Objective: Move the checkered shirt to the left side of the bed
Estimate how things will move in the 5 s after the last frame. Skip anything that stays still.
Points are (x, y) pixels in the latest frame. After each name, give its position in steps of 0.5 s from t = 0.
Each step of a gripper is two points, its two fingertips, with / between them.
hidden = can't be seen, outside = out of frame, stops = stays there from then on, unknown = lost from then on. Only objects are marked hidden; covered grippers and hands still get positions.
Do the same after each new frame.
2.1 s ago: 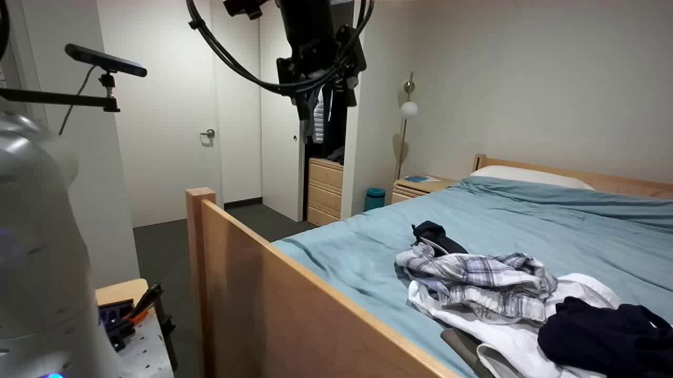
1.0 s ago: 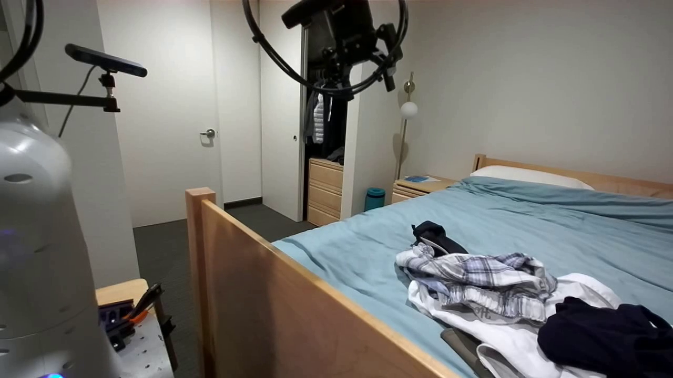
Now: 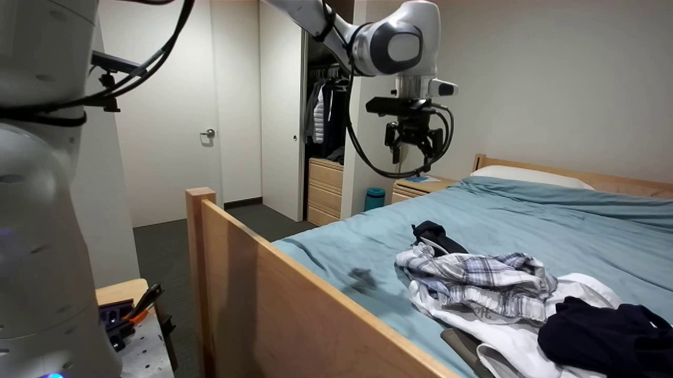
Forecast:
checkered shirt: (478, 281) (478, 281) (478, 281) (478, 281) (478, 281) (478, 281) (478, 282) (478, 282) (475, 279) (464, 271) (442, 258)
gripper: (425, 171)/(397, 164) (428, 186)/(402, 178) (424, 212)/(404, 195) (438, 251)/(428, 227) (457, 248)/(455, 227) (451, 267)/(451, 253) (450, 274)/(448, 258) (450, 280)/(448, 267) (448, 268)/(447, 262) (433, 246)/(432, 244) (394, 211)/(392, 210)

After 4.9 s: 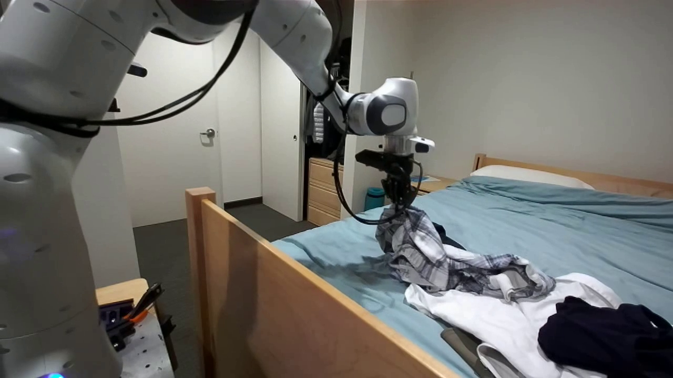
checkered shirt: (447, 260) (408, 245) (386, 234) (368, 225) (355, 218) (350, 211) (369, 217) (391, 239) (393, 247) (393, 254) (393, 260)
gripper: (399, 217)/(397, 216) (371, 184)/(369, 184) (364, 187)/(362, 187) (332, 167)/(330, 167) (325, 154)/(323, 155) (321, 143)/(319, 144) (366, 158)/(363, 159) (403, 198)/(400, 198) (408, 213)/(394, 215) (390, 202)/(366, 207) (378, 211)/(352, 218)

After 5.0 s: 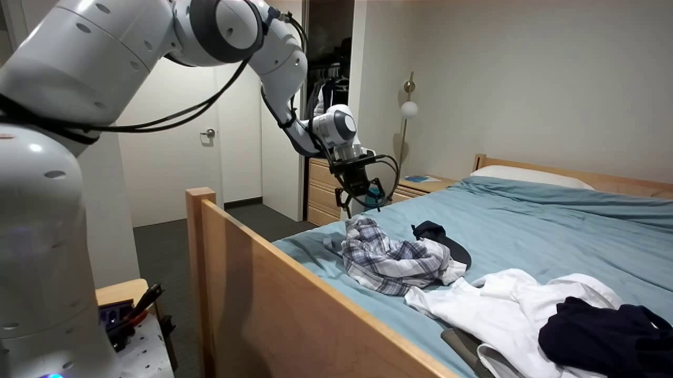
checkered shirt: (393, 260) (393, 260) (393, 260) (393, 260) (393, 260) (393, 260) (393, 260) (393, 260) (392, 259) (376, 248) (353, 232)
gripper: (378, 211)/(352, 218) (381, 219)/(356, 225) (371, 233)/(349, 237) (367, 231)/(352, 234) (356, 214)/(352, 215) (363, 220)/(350, 221) (367, 232)/(350, 233) (359, 234)/(354, 234) (352, 232)/(350, 232) (332, 211)/(330, 212) (315, 190)/(313, 191)

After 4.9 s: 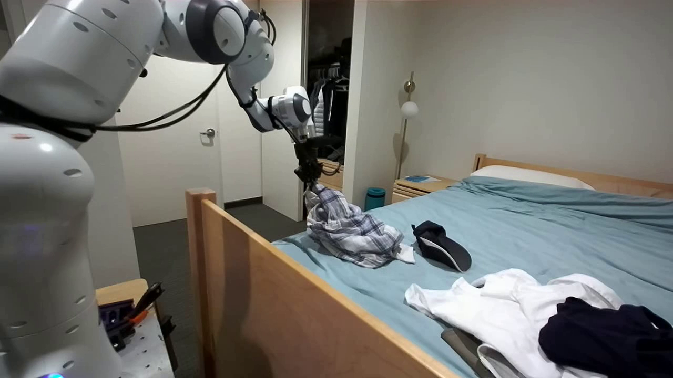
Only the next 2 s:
gripper: (315, 191)/(314, 192) (330, 200)/(327, 201) (348, 198)/(334, 202) (373, 205)/(349, 208) (401, 220)/(369, 217)

